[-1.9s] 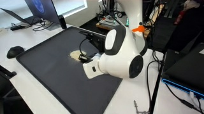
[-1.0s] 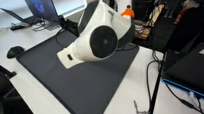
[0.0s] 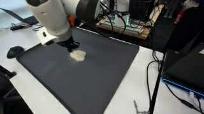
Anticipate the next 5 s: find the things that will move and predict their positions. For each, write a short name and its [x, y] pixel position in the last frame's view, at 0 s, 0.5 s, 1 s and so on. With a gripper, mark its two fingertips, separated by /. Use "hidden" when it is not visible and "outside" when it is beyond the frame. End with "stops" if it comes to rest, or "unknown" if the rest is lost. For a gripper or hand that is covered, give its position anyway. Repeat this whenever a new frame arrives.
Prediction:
thin wooden stick: [72, 53] [72, 48] [73, 47] [71, 49] [70, 48] [68, 48] [65, 48] [67, 49] [67, 47] [70, 46] [73, 43]
gripper: [70, 49]/[71, 49] [70, 44]/[71, 44] [71, 42]/[73, 43] [69, 44]/[70, 45] [67, 44]/[68, 45] [65, 43]/[66, 43] [63, 44]/[63, 43] [64, 44]/[65, 44] [64, 43]/[65, 43] [67, 41]/[69, 40] [72, 38]/[73, 38]

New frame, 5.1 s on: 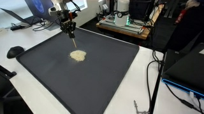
thin wooden stick: [74, 42] [77, 41] [79, 40] [82, 38] [81, 32] [81, 26] [80, 31] [76, 40] [73, 44] [71, 42] [75, 36]
gripper: [72, 38]/[73, 37] [75, 36]/[76, 36] [78, 34]/[79, 34] [80, 33]/[82, 33] [80, 26]/[81, 27] [79, 19]/[81, 19] [78, 25]/[80, 25] [73, 34]/[75, 35] [69, 39]/[71, 40] [69, 37]/[70, 38] [71, 30]/[73, 31]

